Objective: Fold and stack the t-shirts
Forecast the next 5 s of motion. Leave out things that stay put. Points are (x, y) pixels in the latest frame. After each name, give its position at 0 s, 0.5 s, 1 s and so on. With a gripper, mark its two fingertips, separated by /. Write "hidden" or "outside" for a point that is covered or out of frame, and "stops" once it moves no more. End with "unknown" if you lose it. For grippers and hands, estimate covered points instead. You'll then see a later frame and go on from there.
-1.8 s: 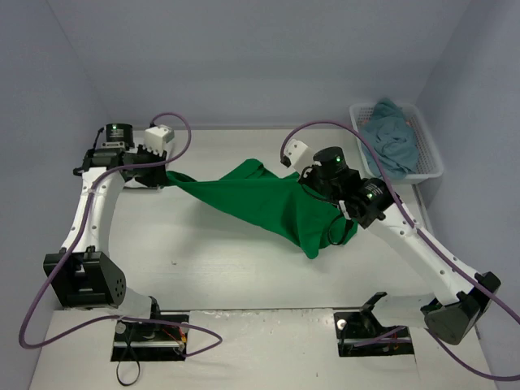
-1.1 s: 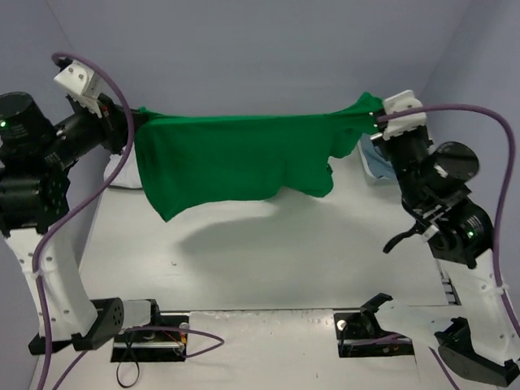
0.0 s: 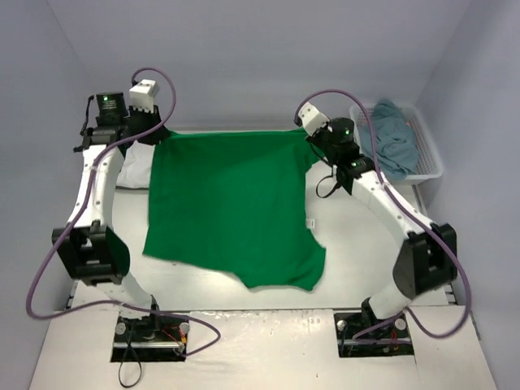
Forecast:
green t-shirt: (236, 205) (273, 142) (268, 190) (255, 213) (246, 185) (255, 168) (265, 184) (257, 183) (285, 120) (294, 118) (294, 174)
robot's left gripper: (168, 135)/(168, 135) (175, 102)/(175, 102) (143, 159)/(143, 159) (166, 163)/(166, 163) (183, 142)/(183, 142) (146, 99)/(146, 99) (136, 161)/(136, 161) (163, 65)/(163, 65) (220, 81)/(220, 81) (183, 125)/(183, 125) (176, 150)/(176, 150)
robot's right gripper: (328, 128)/(328, 128) (370, 91)/(370, 91) (416, 109)/(416, 109) (372, 114)/(372, 114) (325, 135)/(325, 135) (395, 89)/(395, 89) (420, 114)/(420, 114) (353, 69)/(353, 69) (342, 63)/(342, 63) (380, 109)/(380, 109) (374, 148)/(374, 148)

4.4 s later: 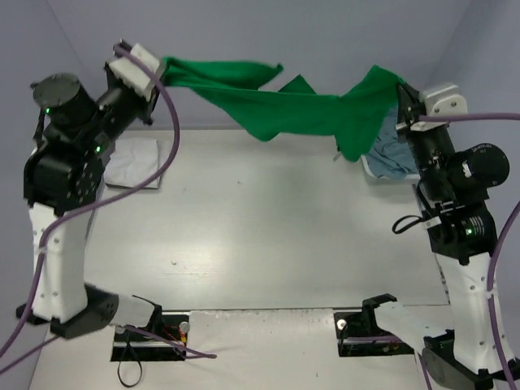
green t-shirt: (294, 104) (294, 160) (294, 216) (284, 227) (267, 212) (250, 196) (248, 195) (247, 195) (247, 190) stops
robot's left gripper: (175, 82)/(175, 82) (186, 162)/(186, 162) (155, 185)/(155, 185) (139, 213)/(139, 213) (142, 165)/(142, 165) (168, 131)/(168, 131) (186, 145)/(186, 145) (197, 147)/(197, 147) (197, 121)/(197, 121) (196, 121)/(209, 133) (197, 122)/(211, 134)
robot's right gripper: (397, 81)/(397, 81) (367, 148)/(367, 148) (397, 183)/(397, 183) (409, 188)/(409, 188) (378, 148)/(378, 148) (342, 132)/(342, 132) (315, 152)/(315, 152) (314, 147)/(314, 147) (311, 135)/(311, 135) (317, 131)/(317, 131) (321, 136)/(327, 131)

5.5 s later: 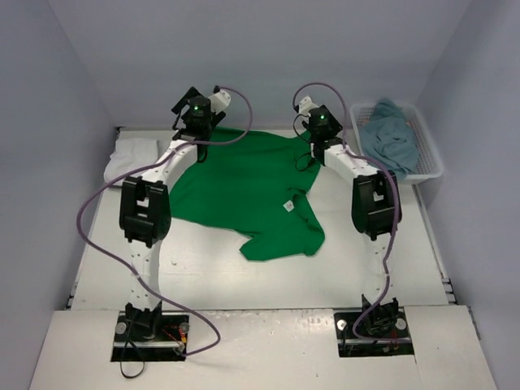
green t-shirt: (245, 188) (245, 187) (245, 187) (246, 186) (247, 186) (247, 186) (247, 186) (247, 186) (250, 184) (257, 180) (260, 179)
robot's left gripper: (180, 107)/(198, 119) (177, 151)/(193, 162) (177, 171)/(192, 181) (176, 172)/(192, 183) (176, 176)/(192, 186) (176, 178)/(191, 188) (175, 179)/(191, 189) (175, 179)/(191, 190) (174, 184)/(190, 194) (174, 187)/(190, 197) (176, 189)/(192, 199)
robot's right gripper: (328, 128)/(334, 123) (305, 168)/(308, 165) (302, 190)/(307, 184) (301, 199)/(306, 194) (302, 197)/(307, 191) (304, 188)/(307, 184) (306, 188)/(310, 183) (305, 192)/(307, 189) (316, 184)/(316, 184) (333, 165)/(333, 165) (344, 167)/(351, 157)

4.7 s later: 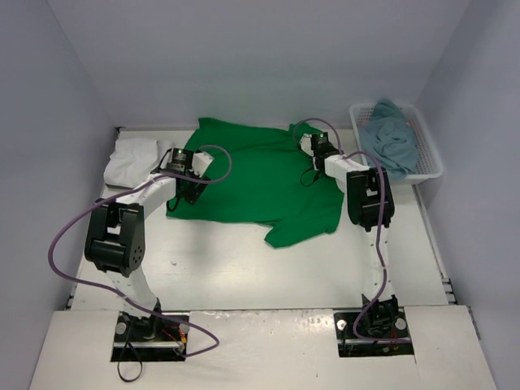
green t-shirt: (260, 179) (260, 179) (260, 179) (261, 181) (263, 184) (267, 189) (267, 191) (265, 196) (262, 202) (256, 203) (256, 203)
robot's left gripper: (175, 188)/(190, 198) (177, 190)/(192, 200) (183, 197)/(197, 207) (185, 203)/(198, 211) (184, 226)/(194, 235) (175, 214)/(185, 221) (191, 211)/(193, 212) (193, 213)/(194, 213) (178, 230)/(179, 230) (172, 229)/(180, 233) (164, 201)/(177, 208)
robot's right gripper: (339, 160)/(341, 157) (346, 171)/(350, 167) (317, 202)/(317, 202) (314, 208)/(314, 208) (322, 220)/(322, 220) (326, 227)/(326, 227) (327, 229)/(327, 229) (327, 230)/(327, 230) (326, 234)/(329, 229) (319, 221)/(324, 213) (292, 278)/(291, 265)

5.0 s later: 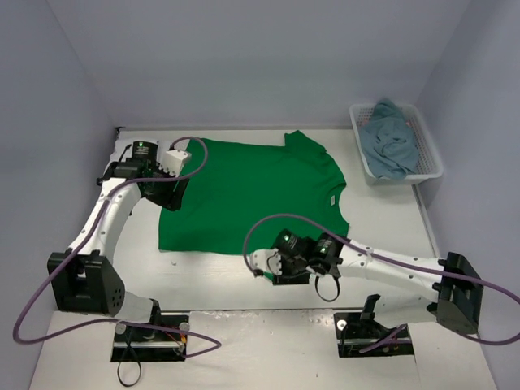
robot's left gripper: (165, 202)/(178, 208) (162, 208)/(175, 214) (163, 210)/(176, 216) (163, 210)/(176, 216) (165, 212)/(178, 218) (165, 215)/(178, 221) (165, 215)/(178, 221) (165, 216)/(178, 222) (168, 219)/(180, 225) stops
robot's right gripper: (293, 275)/(292, 262) (301, 289)/(298, 278) (301, 288)/(299, 280) (300, 279)/(299, 273) (300, 272)/(300, 272) (299, 269)/(299, 269) (302, 244)/(302, 244) (307, 231)/(308, 224) (309, 247)/(310, 236) (304, 262)/(304, 250) (300, 259)/(300, 250)

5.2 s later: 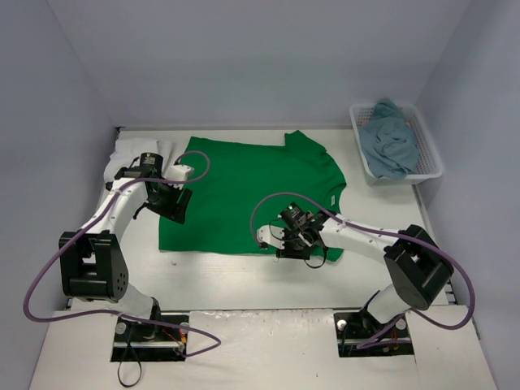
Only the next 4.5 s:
robot's left gripper: (170, 217)/(182, 223) (172, 218)/(183, 224) (182, 236)/(191, 245) (183, 237)/(192, 246) (183, 241)/(192, 250) (176, 246)/(185, 257) (175, 250)/(181, 257) (177, 253)/(177, 253) (178, 245)/(178, 245) (176, 236)/(176, 236)
robot's right gripper: (297, 256)/(297, 248) (296, 250)/(296, 250) (301, 242)/(301, 242) (302, 249)/(302, 245) (302, 248)/(302, 248) (302, 246)/(302, 246) (303, 245)/(303, 245) (305, 241)/(305, 241) (311, 235)/(311, 235) (323, 221)/(323, 221)

